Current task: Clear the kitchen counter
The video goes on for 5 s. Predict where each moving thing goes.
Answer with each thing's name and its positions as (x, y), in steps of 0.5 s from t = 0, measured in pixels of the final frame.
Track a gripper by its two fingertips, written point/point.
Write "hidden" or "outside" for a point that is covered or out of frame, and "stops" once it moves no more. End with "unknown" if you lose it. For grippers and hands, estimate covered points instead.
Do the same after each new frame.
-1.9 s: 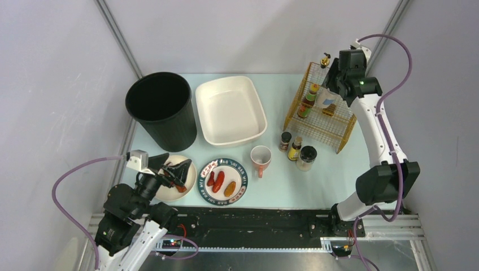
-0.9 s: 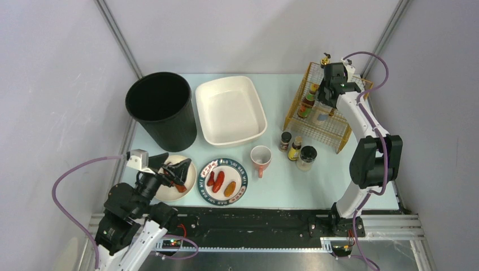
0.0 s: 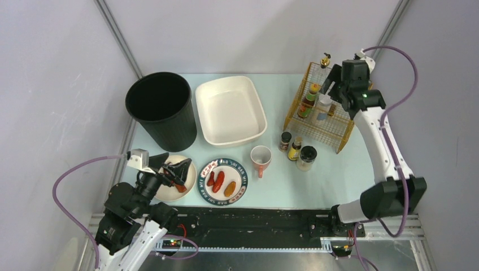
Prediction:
wide glass jar with black lid: (306, 158) (306, 158) (306, 158) (306, 158) (306, 158) (307, 158) (313, 148) (327, 130) (343, 112) (350, 104) (348, 105)
robot's right gripper: (326, 88)/(345, 97) (305, 119)/(325, 122) (302, 150)/(323, 151) (301, 155)/(321, 157) (301, 152)/(319, 154) (302, 152)/(316, 154) (308, 148)/(323, 150) (322, 123)/(339, 127) (340, 104)/(356, 110) (350, 96)/(364, 103) (348, 97)/(362, 105)

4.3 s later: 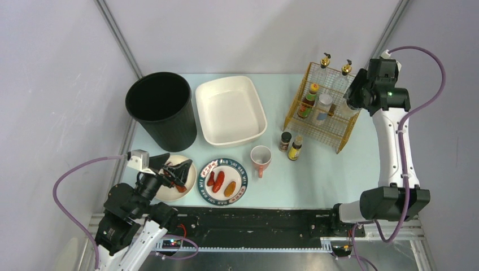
wide glass jar with black lid: (350, 104) (348, 105) (344, 109) (339, 116) stops
robot's right gripper: (350, 96)/(365, 103) (351, 96)/(365, 104) (343, 100)/(356, 108) (337, 108)/(350, 114) (337, 110)/(349, 117) (337, 105)/(355, 115) (321, 95)/(345, 101) (303, 110)/(326, 112) (290, 129)/(311, 129) (291, 138)/(306, 138) (296, 140)/(302, 140)

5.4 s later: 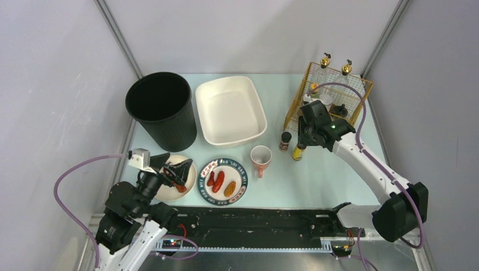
small bottle with yellow label: (300, 148) (307, 127) (310, 111) (307, 107) (304, 109) (300, 113) (299, 115) (299, 115) (299, 115) hidden hidden
robot's right gripper: (300, 140)/(307, 140) (310, 117)/(317, 118) (313, 102)/(320, 103) (310, 98)/(317, 99) (308, 98)/(314, 100) (302, 102)/(308, 104) (301, 105)/(307, 107) (299, 103)/(311, 106) (294, 100)/(312, 102) (286, 124)/(307, 125) (276, 129)/(293, 129)

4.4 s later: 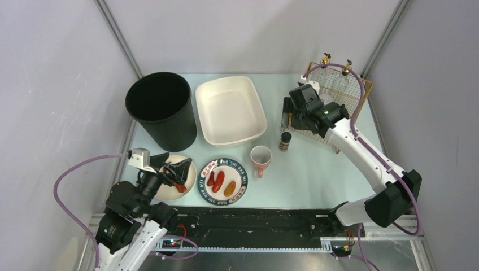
small spice jar with black cap: (285, 141) (285, 141) (285, 141) (285, 141) (286, 140) (295, 130) (317, 121) (320, 120) (319, 121) stops
robot's right gripper: (287, 122)/(308, 123) (277, 127)/(295, 128) (276, 132)/(292, 133) (280, 136)/(292, 137) (282, 136)/(291, 137) (295, 126)/(304, 127) (320, 117)/(329, 120) (320, 115)/(329, 118) (318, 115)/(327, 119) (315, 121)/(323, 124) (312, 119)/(324, 124)

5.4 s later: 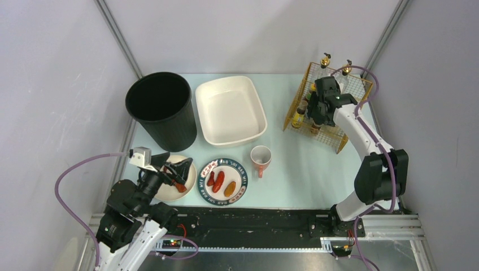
green-rimmed plate: (222, 181) (222, 181) (222, 181) (222, 181) (222, 181) (222, 181) (222, 181) (222, 181) (221, 181) (222, 182) (231, 187)
red sausage: (219, 181) (219, 181) (219, 181) (219, 181) (219, 181) (219, 181) (219, 181) (218, 181) (217, 182) (218, 182) (227, 187)
small red drumstick: (211, 179) (211, 179) (211, 179) (211, 179) (211, 179) (211, 179) (211, 179) (210, 179) (209, 179) (210, 181) (219, 187)
orange fried food piece: (230, 189) (230, 189) (230, 189) (230, 189) (230, 189) (230, 189) (230, 189) (229, 188) (229, 188) (230, 188) (240, 191)
robot's left gripper: (170, 152)/(191, 157) (170, 152)/(191, 157) (171, 152)/(192, 157) (174, 152)/(195, 156) (176, 152)/(197, 157) (186, 155)/(204, 165) stops
robot's right gripper: (310, 118)/(325, 123) (285, 115)/(304, 116) (250, 137)/(267, 133) (234, 177)/(250, 171) (237, 190)/(252, 187) (241, 193)/(256, 192) (239, 192)/(252, 194) (239, 190)/(248, 193) (240, 190)/(242, 191) (242, 189)/(242, 189) (252, 189)/(252, 189)

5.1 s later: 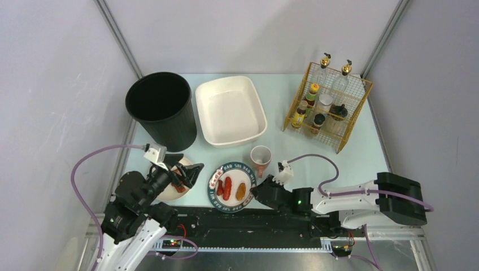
green-rimmed plate: (232, 187) (230, 181) (224, 168) (222, 164) (221, 167) (224, 167) (222, 166) (222, 166) (222, 166) (224, 156) (207, 119)
red sausage: (228, 188) (225, 183) (220, 170) (216, 167) (216, 170) (218, 170) (217, 169) (217, 170) (216, 170) (219, 160) (204, 123)
small red drumstick: (220, 188) (216, 183) (210, 170) (207, 169) (206, 172) (209, 173) (207, 172) (207, 173) (207, 173) (208, 162) (194, 127)
orange fried food piece: (241, 191) (240, 186) (236, 172) (234, 167) (234, 169) (237, 169) (236, 168) (235, 169) (235, 170) (237, 161) (222, 122)
robot's left gripper: (184, 154)/(203, 163) (168, 153)/(189, 158) (172, 152)/(191, 157) (186, 157)/(201, 155) (190, 160)/(198, 157) (188, 164)/(197, 161) (192, 166)/(196, 164) (194, 167)/(197, 166) (198, 165)/(198, 165) (202, 157)/(202, 157) (193, 118)/(193, 118)
robot's right gripper: (252, 189)/(252, 189) (252, 183)/(252, 183) (251, 170)/(251, 170) (247, 162)/(247, 162) (247, 164)/(247, 164) (250, 164)/(250, 164) (249, 163)/(249, 163) (245, 164)/(245, 164) (247, 163)/(247, 163) (257, 153)/(261, 155) (272, 157)/(276, 159)

